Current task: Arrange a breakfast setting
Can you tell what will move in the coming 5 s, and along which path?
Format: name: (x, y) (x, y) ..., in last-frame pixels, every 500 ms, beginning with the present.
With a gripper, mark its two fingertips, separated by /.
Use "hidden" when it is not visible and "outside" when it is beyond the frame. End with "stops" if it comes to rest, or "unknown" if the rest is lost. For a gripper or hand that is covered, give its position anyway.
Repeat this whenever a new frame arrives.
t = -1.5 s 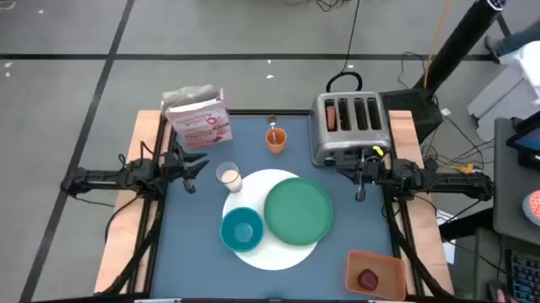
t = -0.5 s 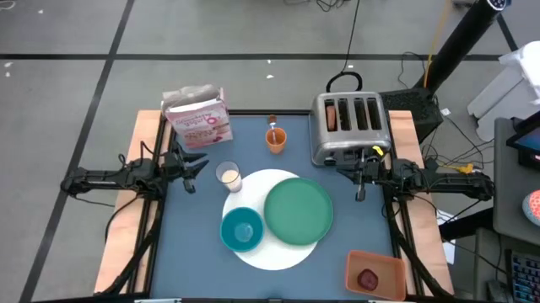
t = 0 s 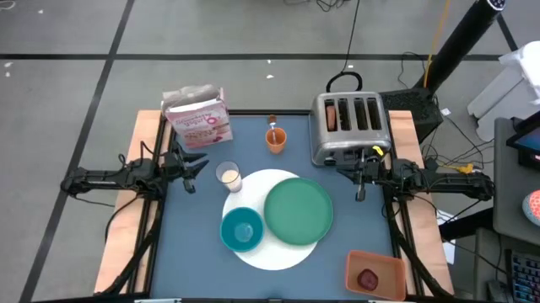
robot's left gripper: (207, 155)/(209, 161) (207, 155)/(209, 161) (206, 154)/(209, 160) (201, 145)/(205, 152) (197, 140)/(204, 149) (187, 131)/(190, 143) (195, 114)/(205, 130) (196, 96)/(209, 110) (194, 99)/(206, 113) (195, 103)/(206, 116) (193, 107)/(203, 119)

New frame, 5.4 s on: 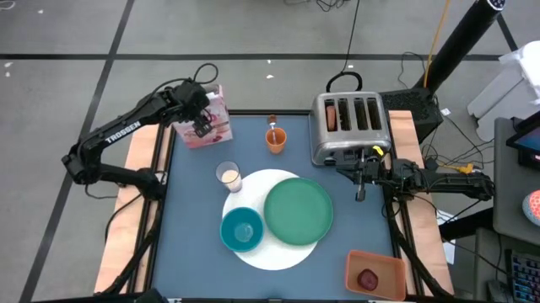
pink cereal box: (199, 116) (199, 116) (198, 116) (197, 111) (199, 109) (201, 106) (212, 103) (224, 103) (240, 115) (259, 126) (276, 134)
robot's left gripper: (195, 109)/(203, 120) (197, 112)/(201, 118) (196, 113)/(197, 115) (195, 114)/(196, 114) (195, 112)/(195, 112) (189, 111)/(189, 111) (192, 109)/(192, 110) (204, 108)/(204, 108) (214, 118)/(214, 118) (235, 128)/(235, 129) (253, 137)/(253, 137)
robot's right gripper: (335, 172)/(335, 171) (335, 172)/(335, 171) (335, 172)/(335, 171) (335, 172)/(335, 171) (337, 168)/(337, 168) (341, 162)/(342, 155) (341, 163)/(343, 149) (344, 161)/(345, 147) (329, 163)/(332, 147) (324, 166)/(325, 148) (313, 173)/(312, 155)

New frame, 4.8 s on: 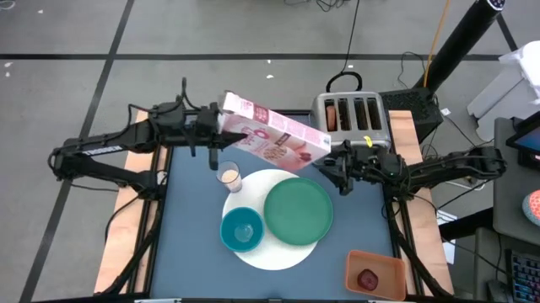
pink cereal box: (273, 132) (281, 137) (284, 139) (284, 139) (285, 138) (285, 138) (291, 138) (295, 148) (296, 167) (295, 184) (292, 193)
robot's left gripper: (247, 134)/(247, 134) (256, 138)/(256, 138) (257, 140)/(257, 141) (257, 141)/(257, 141) (257, 139)/(257, 141) (255, 135)/(255, 145) (238, 130)/(238, 140) (209, 138)/(209, 148) (204, 153)/(203, 162) (215, 164)/(214, 172) (216, 165)/(215, 173)
robot's right gripper: (319, 168)/(319, 151) (307, 174)/(305, 156) (297, 173)/(295, 155) (296, 170)/(295, 157) (296, 170)/(295, 157) (297, 169)/(296, 157) (307, 168)/(306, 156) (313, 176)/(310, 163) (317, 191)/(312, 178) (324, 201)/(318, 189) (324, 205)/(318, 192)

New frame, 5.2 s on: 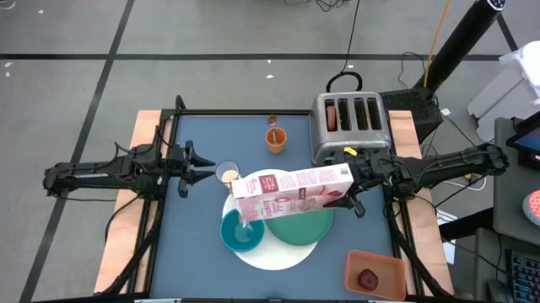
pink cereal box: (290, 193) (283, 199) (283, 197) (281, 198) (278, 201) stops

